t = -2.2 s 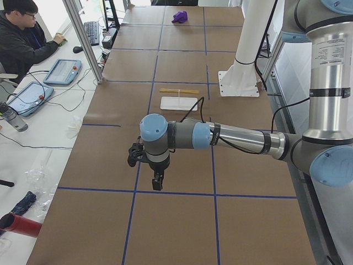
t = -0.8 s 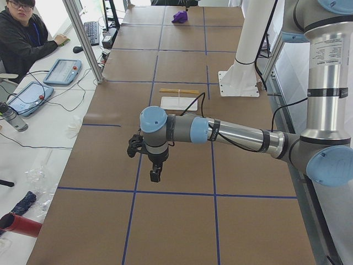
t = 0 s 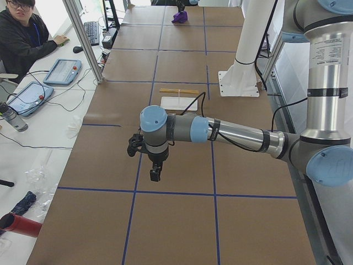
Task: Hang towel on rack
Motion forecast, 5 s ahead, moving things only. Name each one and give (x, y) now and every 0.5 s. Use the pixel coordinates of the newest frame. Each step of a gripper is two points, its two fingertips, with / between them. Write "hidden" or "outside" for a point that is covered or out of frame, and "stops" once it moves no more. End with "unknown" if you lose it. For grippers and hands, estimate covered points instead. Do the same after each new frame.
purple towel: (180, 17) (179, 17) (176, 18) (167, 22) (162, 27) (158, 34) (156, 41) (165, 53) (171, 60) (174, 62) (177, 64)
left gripper: (154, 181)/(156, 178) (154, 180)/(156, 177) (146, 172)/(148, 169) (124, 148)/(127, 145) (122, 127)/(125, 124) (129, 107)/(133, 104) (138, 88)/(141, 86) (153, 75)/(156, 73) (162, 68)/(165, 67) (165, 67)/(168, 66) (168, 66)/(171, 65)
right gripper: (180, 13)/(183, 12) (179, 12)/(181, 12) (176, 12)/(177, 12) (167, 13)/(168, 13) (161, 17)/(163, 17) (157, 22)/(159, 22) (155, 28)/(157, 28) (165, 40)/(166, 40) (171, 47)/(172, 47) (174, 49)/(175, 49) (177, 51)/(178, 51)

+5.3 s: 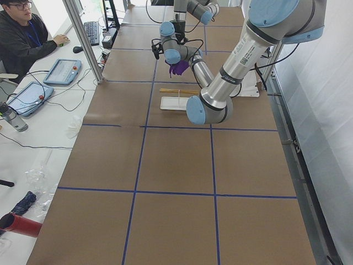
purple towel: (178, 65) (176, 70) (174, 75) (172, 80) (171, 85) (169, 90) (167, 93) (167, 95) stops
left gripper: (169, 65)/(173, 65) (169, 65)/(172, 65) (169, 65)/(171, 65) (167, 71)/(169, 70) (164, 78)/(166, 77) (162, 88)/(164, 88) (161, 99)/(163, 97) (160, 105)/(162, 103) (157, 121)/(160, 119) (152, 146)/(155, 144) (147, 172)/(150, 169)
right gripper: (178, 52)/(180, 52) (177, 52)/(181, 52) (177, 52)/(181, 52) (171, 45)/(175, 44) (165, 35)/(168, 34) (162, 24)/(164, 23) (162, 16)/(164, 15) (163, 13)/(165, 11) (164, 12)/(165, 10) outside outside

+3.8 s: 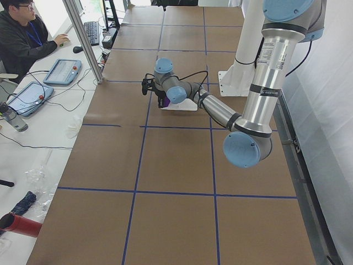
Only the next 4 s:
left gripper: (160, 108)/(162, 106) (155, 134)/(157, 131) (149, 159)/(152, 157) (144, 185)/(147, 182) (148, 188)/(150, 185) (152, 190)/(154, 186) (157, 191)/(158, 188) stops

